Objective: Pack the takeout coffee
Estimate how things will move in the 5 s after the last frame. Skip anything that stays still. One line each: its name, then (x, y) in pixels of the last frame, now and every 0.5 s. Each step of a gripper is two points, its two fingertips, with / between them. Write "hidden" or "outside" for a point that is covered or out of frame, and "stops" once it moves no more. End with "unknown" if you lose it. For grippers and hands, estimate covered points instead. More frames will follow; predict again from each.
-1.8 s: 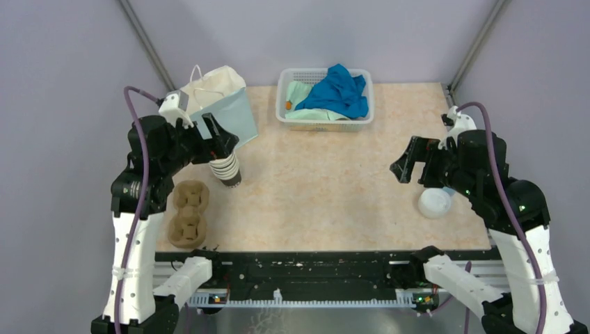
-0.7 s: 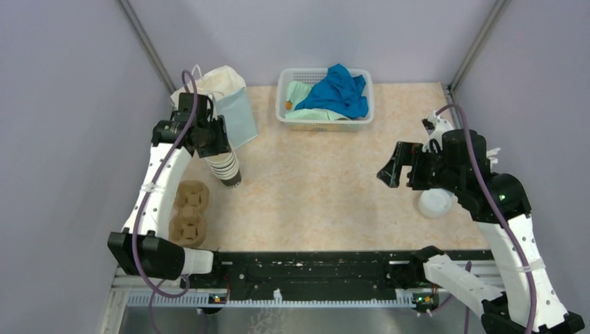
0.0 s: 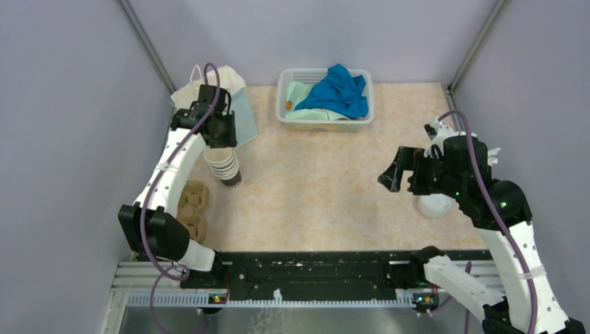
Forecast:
dark paper coffee cup: (222, 161) (222, 161) (222, 160) (221, 152) (241, 156) (280, 169) (291, 175) (294, 179) (298, 183) stops
robot's left gripper: (226, 146)/(234, 145) (227, 146)/(233, 146) (229, 145)/(229, 145) (225, 142)/(225, 142) (224, 122)/(224, 122) (288, 157)/(288, 157) (306, 183)/(306, 183) (308, 178)/(322, 184) (306, 156)/(327, 165) stops
robot's right gripper: (380, 177)/(408, 178) (380, 178)/(407, 179) (379, 177)/(406, 179) (378, 176)/(406, 179) (378, 176)/(406, 179) (380, 179)/(408, 183) (391, 185)/(421, 194) (401, 191)/(419, 197) (415, 192)/(425, 196) (422, 195)/(426, 196) (424, 197)/(425, 197)

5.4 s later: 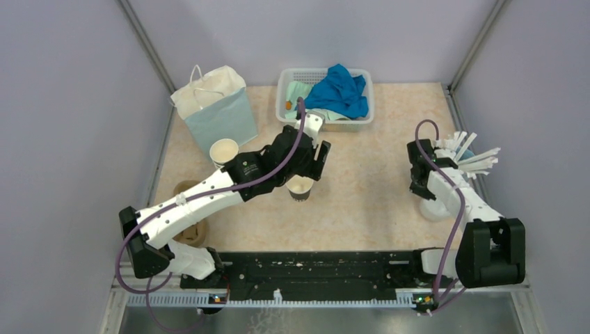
white plastic cup lid: (435, 206) (434, 206) (434, 206) (434, 206) (434, 206) (434, 207) (427, 195) (420, 181) (357, 150) (332, 162) (326, 194)
robot's left gripper: (301, 151)/(323, 161) (301, 148)/(324, 158) (303, 147)/(326, 156) (302, 146)/(325, 154) (301, 146)/(324, 154) (301, 146)/(324, 154) (302, 146)/(325, 154) (304, 146)/(330, 153) (306, 136)/(326, 133) (305, 135)/(321, 128) (291, 160)/(311, 151)
robot's right gripper: (426, 196)/(426, 196) (426, 190)/(426, 190) (420, 192)/(428, 196) (421, 194)/(426, 196) (422, 196)/(424, 196) (425, 196)/(425, 196) (428, 189)/(428, 189) (419, 175)/(419, 175) (353, 143)/(353, 143) (339, 126)/(339, 126) (337, 196)/(350, 197)

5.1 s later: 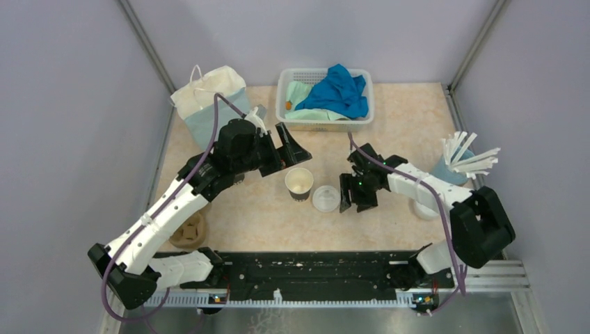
white plastic cup lid: (325, 198) (325, 198) (332, 177) (327, 140) (318, 119) (318, 117) (313, 117) (307, 117) stops
robot's left gripper: (289, 164)/(310, 155) (286, 164)/(307, 156) (281, 163)/(303, 156) (302, 140)/(314, 136) (305, 116)/(310, 112) (311, 118)/(311, 111) (305, 115)/(307, 109) stops
robot's right gripper: (341, 210)/(356, 210) (338, 201)/(348, 202) (340, 194)/(340, 194) (334, 137)/(334, 138) (317, 125)/(316, 125) (310, 125)/(310, 125) stops

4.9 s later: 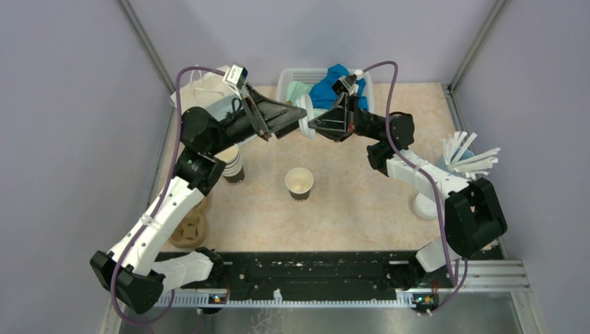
white plastic cup lid: (307, 116) (311, 116) (309, 116) (306, 117) (302, 119) (301, 151) (299, 174) (297, 179) stops
robot's left gripper: (307, 117)/(305, 110) (308, 117)/(304, 110) (307, 117)/(307, 110) (307, 117)/(307, 111) (301, 120)/(306, 113) (289, 143)/(308, 142) (289, 168)/(310, 175) (288, 170)/(310, 180) (287, 172)/(310, 181) (288, 173)/(311, 182) (290, 168)/(314, 178)
robot's right gripper: (307, 124)/(307, 124) (308, 123)/(308, 123) (306, 124)/(306, 124) (306, 124)/(306, 124) (315, 125)/(307, 134) (335, 162)/(346, 168) (335, 178)/(347, 185) (333, 178)/(344, 184) stops

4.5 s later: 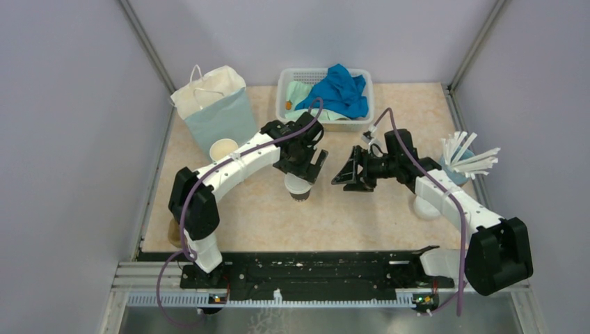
robot's left gripper: (288, 173)/(311, 182) (290, 167)/(315, 177) (273, 173)/(292, 171) (280, 179)/(292, 176) (284, 183)/(292, 181) (284, 183)/(293, 181) (285, 183)/(293, 181) (285, 183)/(292, 182) (284, 184)/(293, 182) (277, 175)/(298, 171) (256, 173)/(279, 169)
robot's right gripper: (332, 182)/(343, 188) (331, 182)/(342, 189) (310, 180)/(321, 186) (307, 181)/(314, 185) (307, 181)/(314, 186) (312, 175)/(316, 178) (313, 181)/(315, 183) (312, 184)/(314, 186) (320, 191)/(324, 193) (310, 181)/(327, 183) (290, 180)/(311, 165)

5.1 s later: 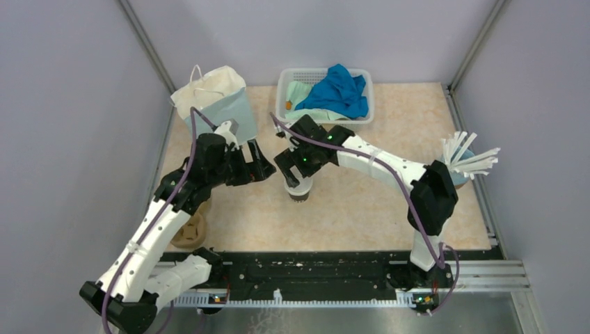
dark paper coffee cup: (299, 185) (300, 181) (317, 161) (348, 139) stops
white plastic cup lid: (299, 182) (300, 178) (317, 157) (348, 134) stops
robot's left gripper: (251, 173)/(274, 168) (243, 175)/(267, 169) (246, 175)/(270, 169) (251, 173)/(275, 168) (250, 158)/(275, 154) (227, 144)/(246, 141) (229, 146)/(240, 145) (233, 152)/(236, 152) stops
robot's right gripper: (289, 184)/(309, 169) (290, 188)/(309, 171) (311, 156)/(333, 148) (338, 135)/(362, 133) (338, 124)/(364, 123) (347, 152)/(372, 152) (350, 164)/(374, 164) (350, 165)/(373, 165) (349, 167)/(373, 167) (348, 170)/(371, 171) (347, 170)/(369, 171)

